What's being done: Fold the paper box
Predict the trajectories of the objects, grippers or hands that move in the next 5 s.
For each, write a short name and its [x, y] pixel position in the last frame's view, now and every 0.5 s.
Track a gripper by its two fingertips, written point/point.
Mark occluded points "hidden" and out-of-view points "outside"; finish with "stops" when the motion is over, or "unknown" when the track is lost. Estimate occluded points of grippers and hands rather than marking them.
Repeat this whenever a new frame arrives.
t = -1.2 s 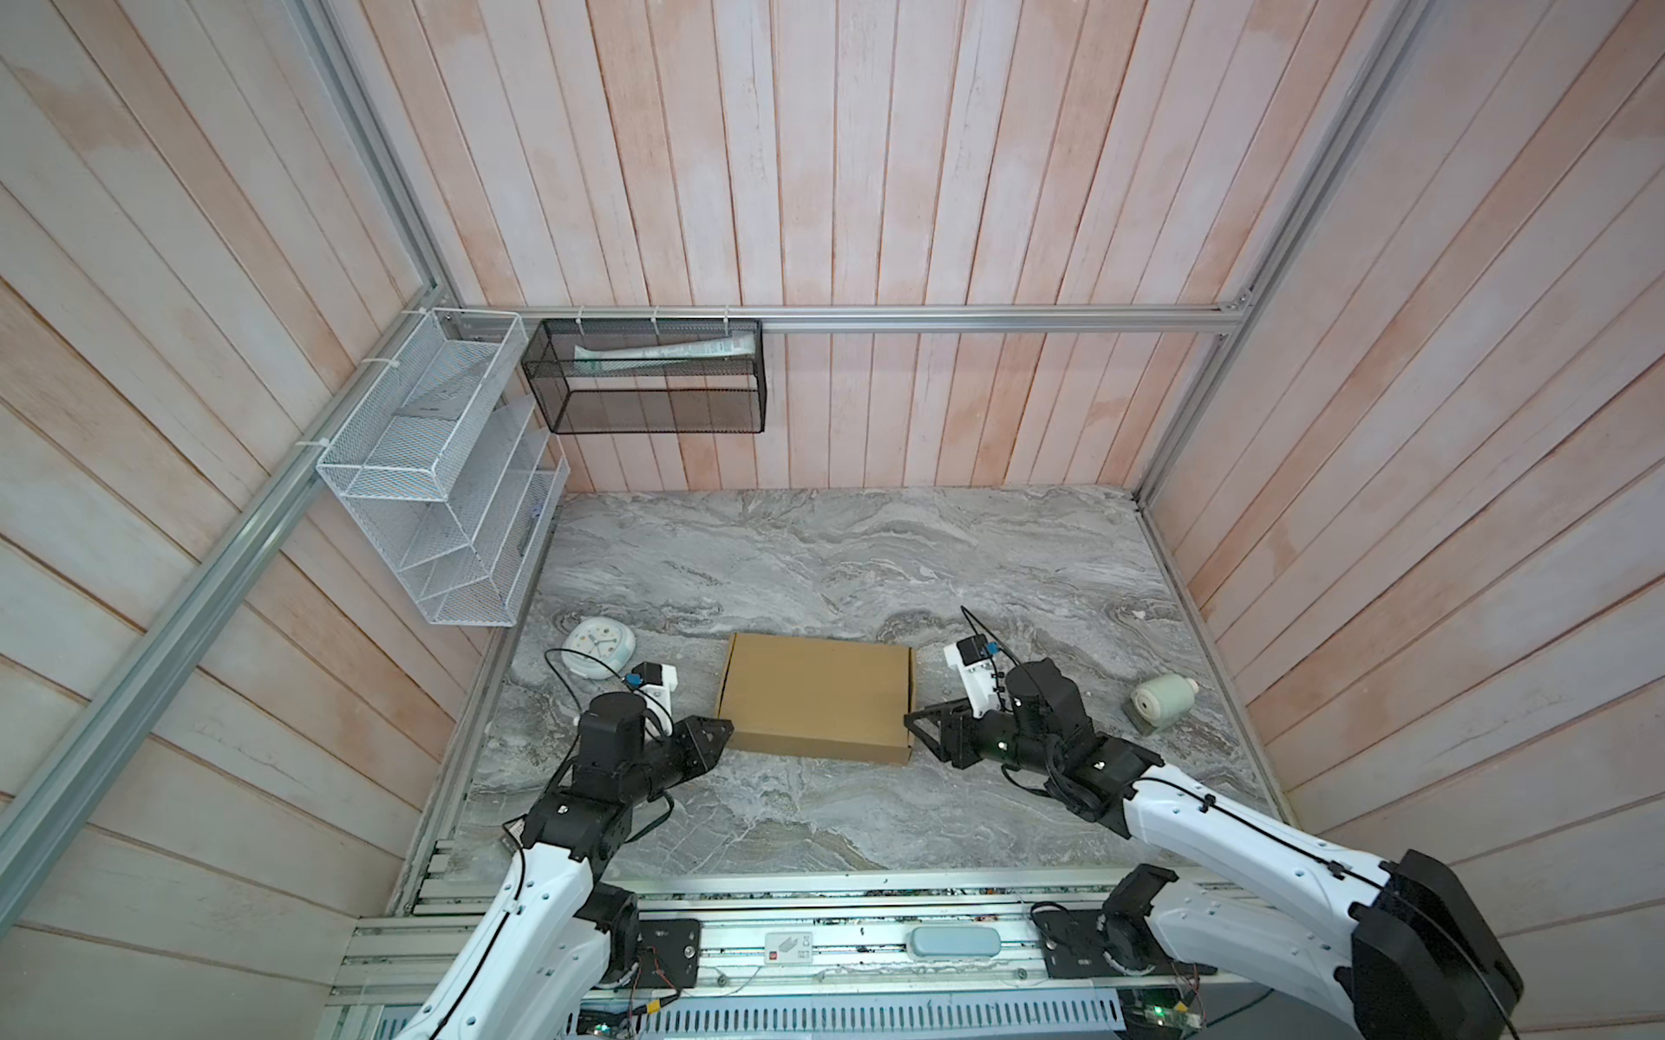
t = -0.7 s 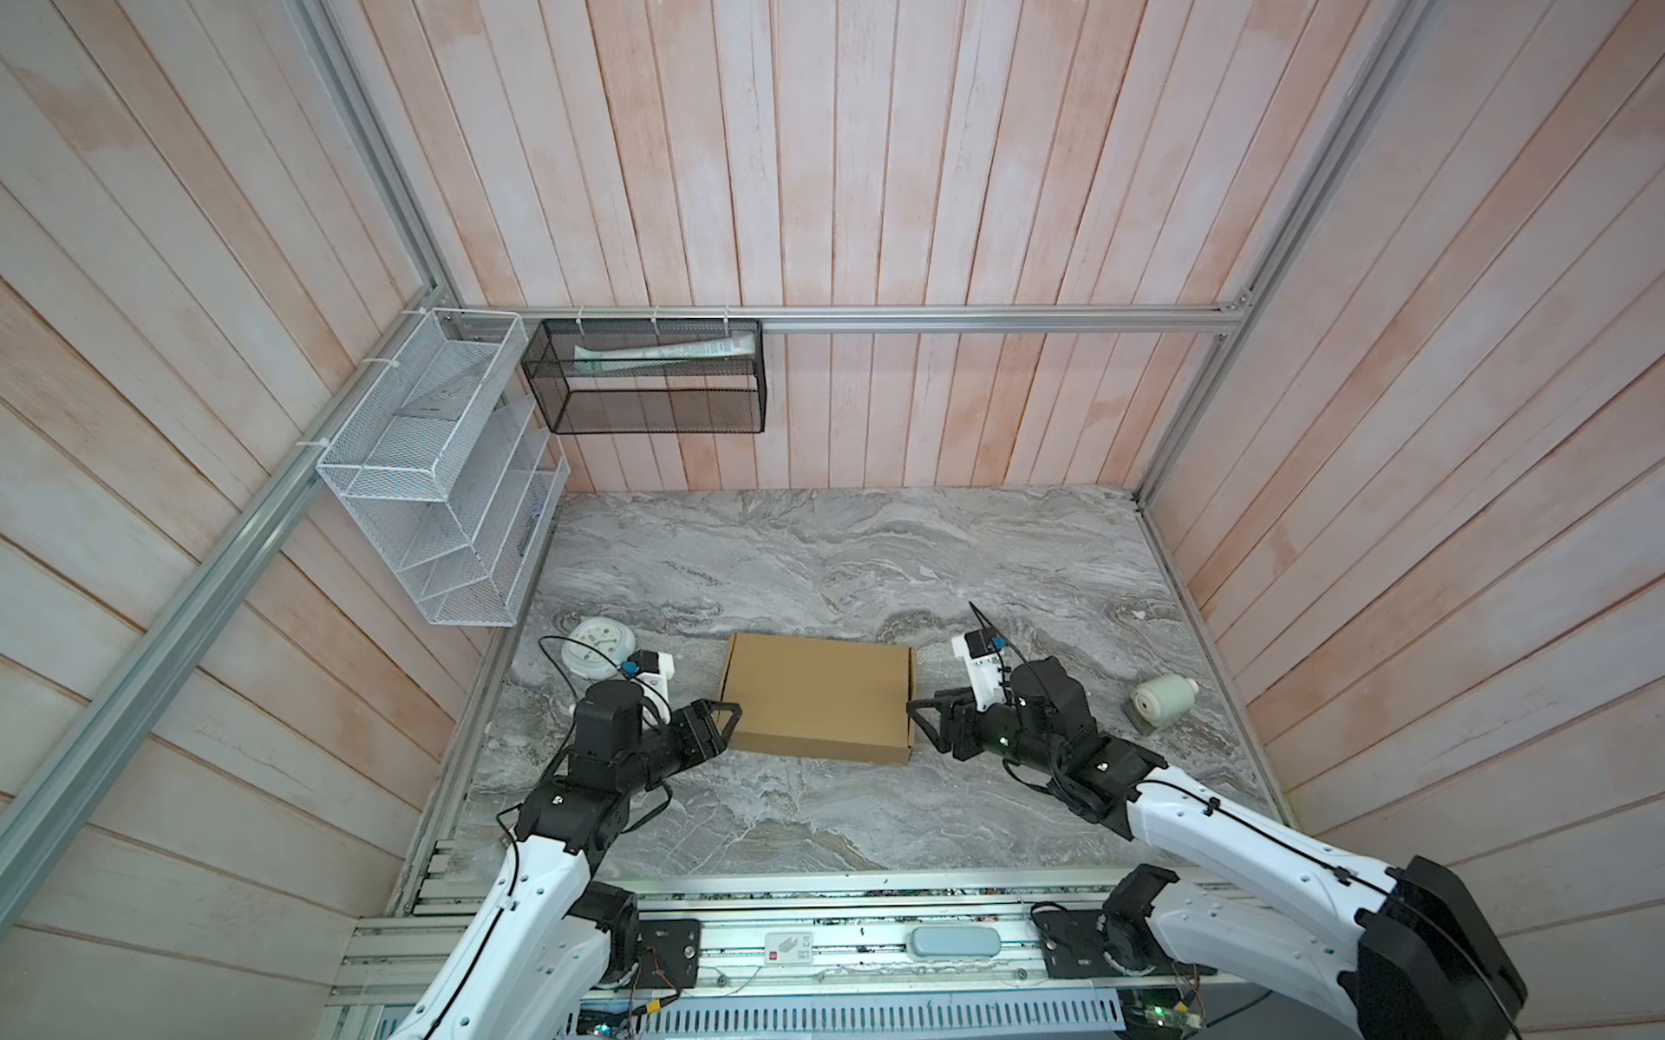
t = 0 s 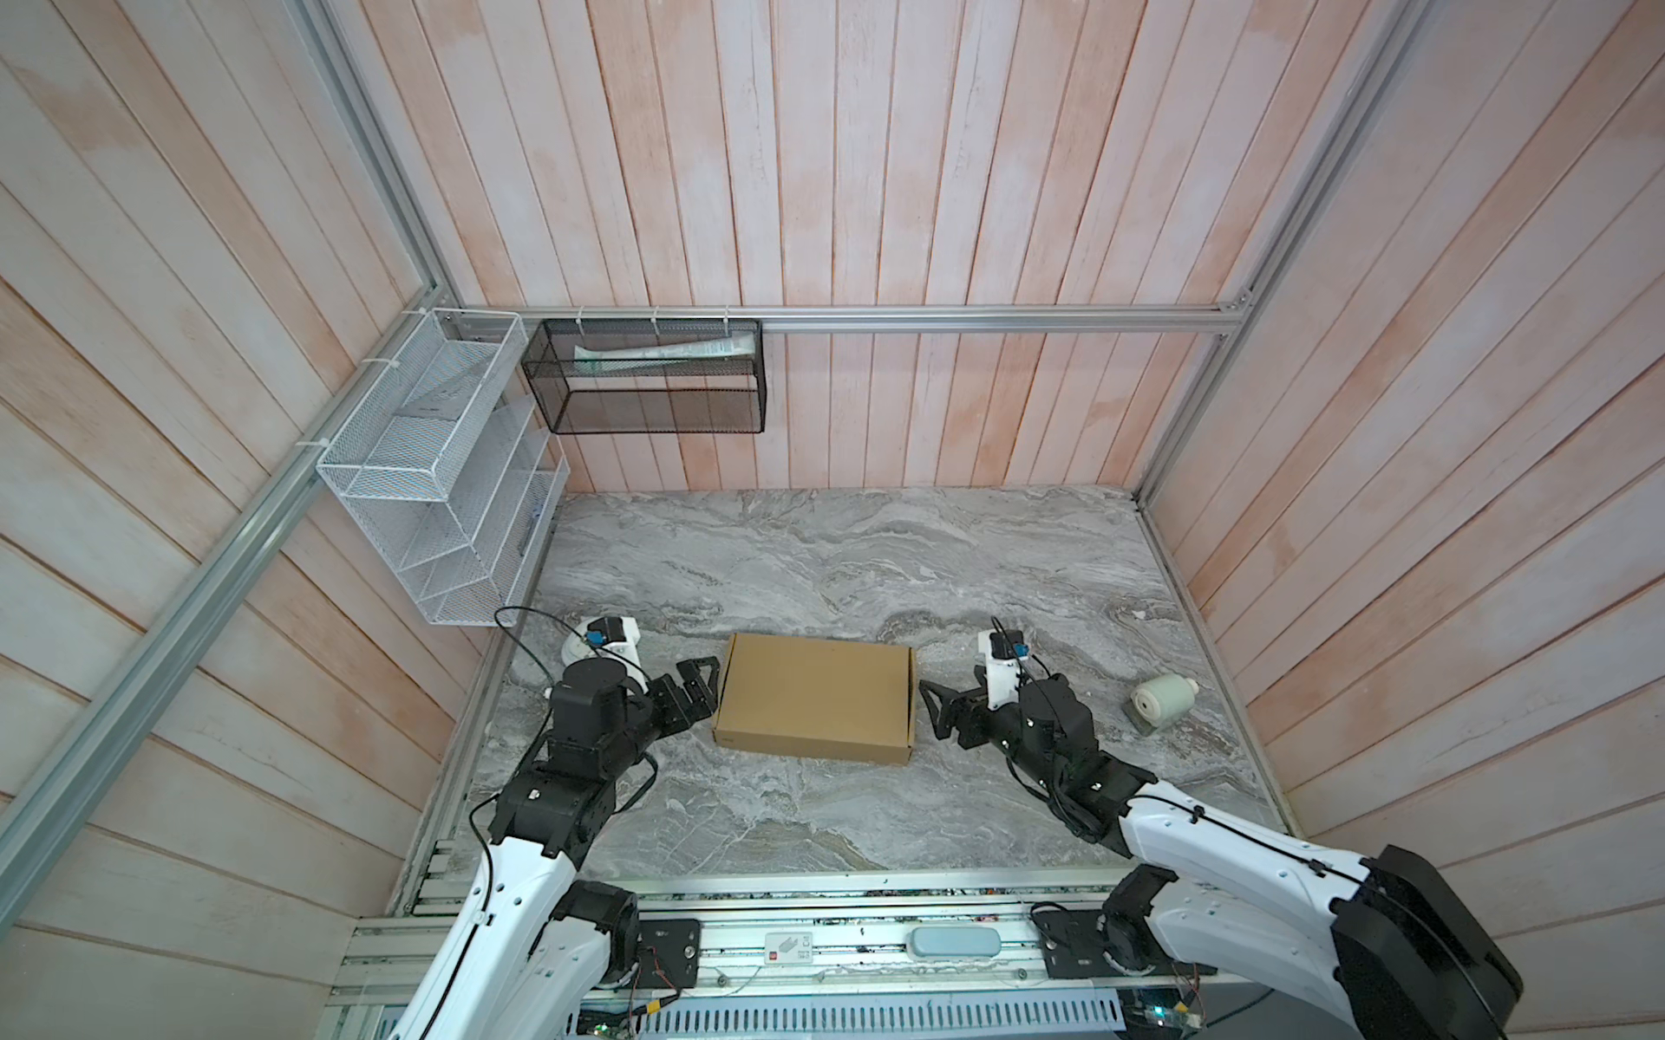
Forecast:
robot's left gripper: [660, 684]/[715, 663] [610, 685]/[675, 665] [577, 699]/[642, 673] [568, 664]/[633, 644] [589, 636]/[653, 625] [605, 627]/[667, 621] stops
robot's right gripper: [923, 683]/[974, 670] [940, 656]/[997, 651] [985, 639]/[1045, 646] [1004, 630]/[1065, 640] [1022, 625]/[1082, 638] [1048, 615]/[1109, 631] [1090, 618]/[1154, 640] [1079, 623]/[1141, 638] [1060, 625]/[1122, 630] stops

